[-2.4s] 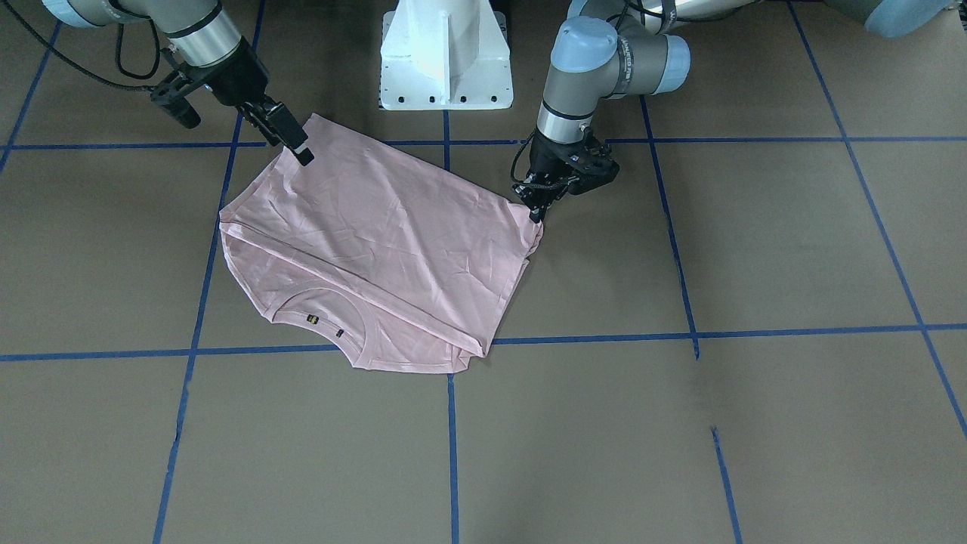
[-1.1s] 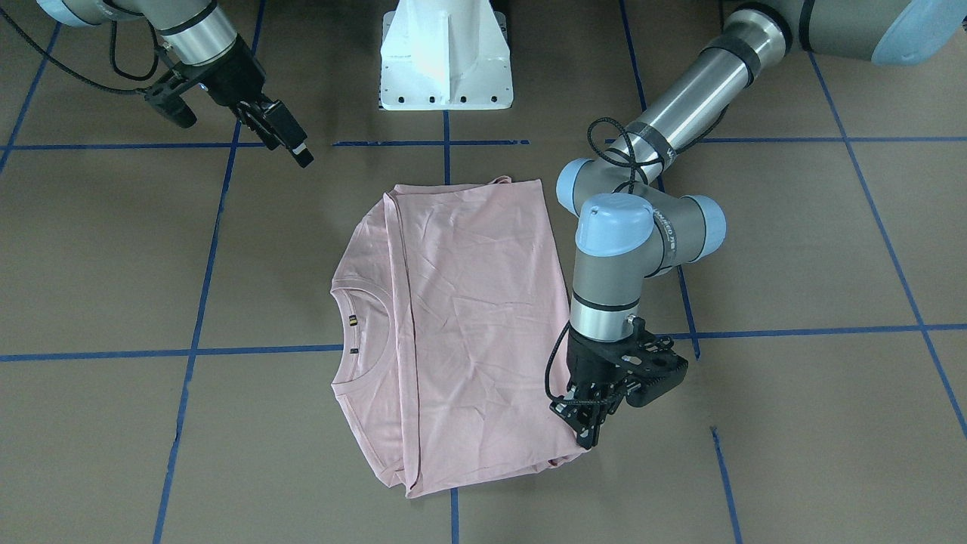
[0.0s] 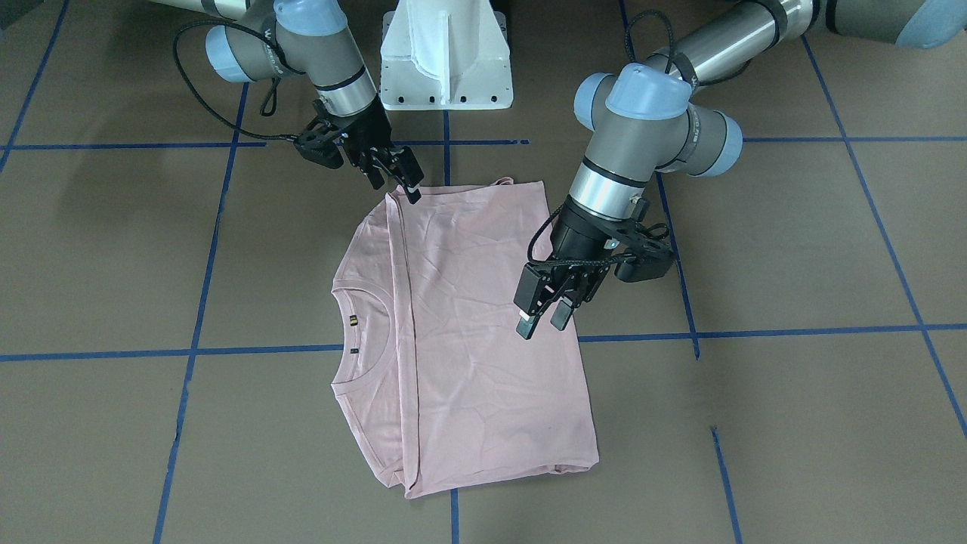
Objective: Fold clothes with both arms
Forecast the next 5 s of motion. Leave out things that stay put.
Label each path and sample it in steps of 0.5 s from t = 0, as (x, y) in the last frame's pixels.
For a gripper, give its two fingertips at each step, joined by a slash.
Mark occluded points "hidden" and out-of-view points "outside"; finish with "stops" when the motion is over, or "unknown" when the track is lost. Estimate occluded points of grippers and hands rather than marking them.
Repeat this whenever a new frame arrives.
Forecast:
robot's left gripper: (554, 331)/(522, 338) (552, 329)/(520, 336) (554, 329)/(522, 336) (556, 328)/(524, 335) (554, 325)/(523, 332) (566, 308)/(536, 315) (552, 229)/(527, 236) (544, 183)/(518, 194) (545, 179)/(521, 191) (544, 181)/(524, 191) (533, 186)/(532, 187)
robot's right gripper: (416, 201)/(382, 189) (409, 212)/(379, 199) (405, 214)/(379, 202) (402, 216)/(380, 205) (392, 214)/(388, 212) (393, 209)/(392, 209) (390, 199)/(389, 199) stops

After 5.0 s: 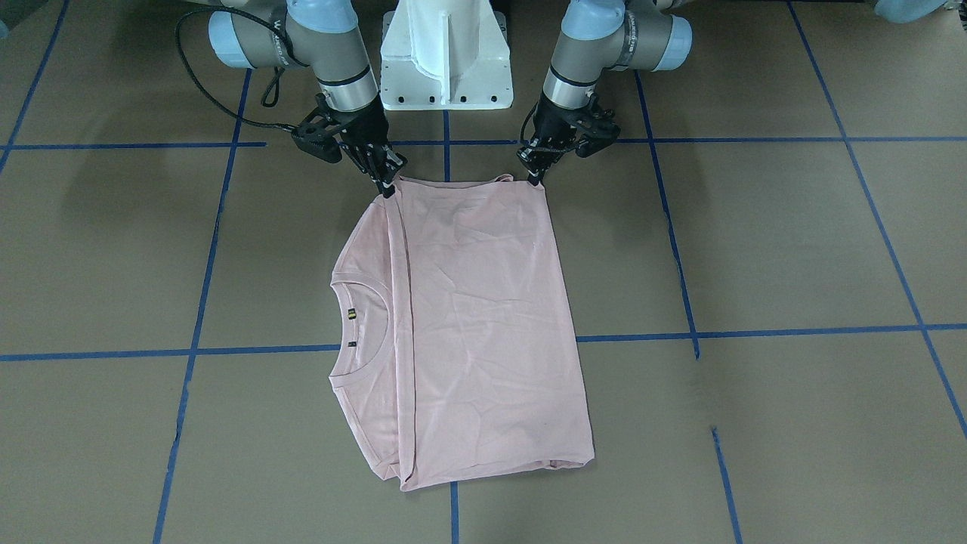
pink T-shirt: (459, 334) (454, 313) (448, 291) (440, 279) (444, 311) (441, 325) (438, 338) stops
robot's left gripper: (533, 186)/(532, 187) (531, 175)/(530, 175) (523, 118)/(523, 119) (530, 145)/(529, 145) (552, 218)/(551, 218) (575, 346)/(573, 347) (630, 400)/(593, 412) (676, 355)/(625, 356) (862, 336)/(798, 321) outside outside
robot's right gripper: (390, 196)/(389, 196) (388, 194)/(387, 194) (363, 148)/(362, 148) (364, 186)/(364, 185) (362, 262)/(361, 262) (384, 373)/(383, 372) (371, 455)/(338, 439) (268, 445)/(213, 427) (22, 418)/outside outside outside

